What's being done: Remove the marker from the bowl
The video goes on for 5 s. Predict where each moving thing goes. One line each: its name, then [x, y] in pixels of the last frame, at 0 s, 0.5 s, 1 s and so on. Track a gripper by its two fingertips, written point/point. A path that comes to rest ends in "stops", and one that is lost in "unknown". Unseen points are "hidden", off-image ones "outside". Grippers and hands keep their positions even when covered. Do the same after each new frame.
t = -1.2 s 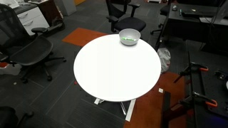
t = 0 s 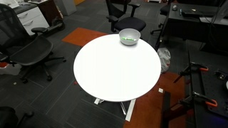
gripper: outside [152, 2]/[146, 11] [140, 17]/[136, 24] [138, 19]/[134, 26] [137, 19]/[133, 26] [134, 23]/[130, 30] [134, 28]/[130, 34] [132, 31]/[128, 37] [130, 33]/[127, 39] stops

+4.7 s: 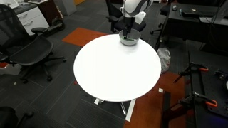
green marker: [129, 39] [129, 39] [129, 39] [129, 38] [128, 34] [127, 29] [126, 31] [125, 43] [129, 50] [132, 57] [132, 60]
gripper: [129, 33]/[126, 39] [129, 34]/[125, 39] [128, 37]/[126, 41] [127, 39]/[127, 40] [125, 34]/[125, 35] [123, 24]/[123, 26] [122, 30]/[122, 32] [121, 47]/[122, 50] [126, 55]/[128, 57] [129, 58]/[130, 60] [127, 60]/[132, 63]

